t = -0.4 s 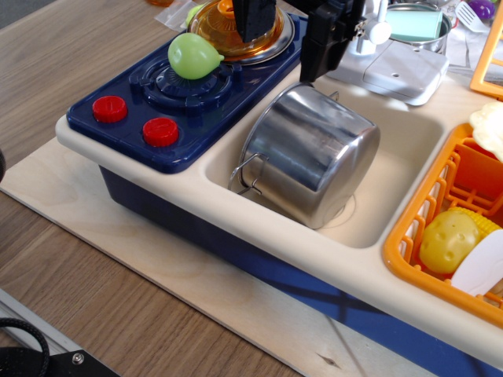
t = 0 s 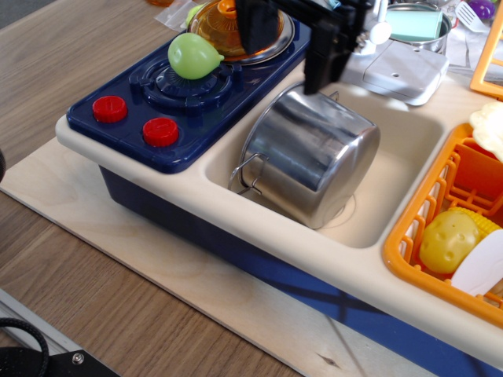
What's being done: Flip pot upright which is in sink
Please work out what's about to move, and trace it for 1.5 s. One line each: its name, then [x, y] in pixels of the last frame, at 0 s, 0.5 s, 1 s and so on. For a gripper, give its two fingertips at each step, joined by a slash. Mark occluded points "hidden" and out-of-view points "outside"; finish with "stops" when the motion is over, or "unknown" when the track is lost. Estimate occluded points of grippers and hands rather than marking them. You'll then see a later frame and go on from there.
stainless steel pot: [307, 155] [307, 155] [307, 155] [321, 152]
black robot gripper: [259, 50]/[317, 90] [266, 73]/[321, 95] [274, 98]/[333, 113] [300, 104]/[354, 118]

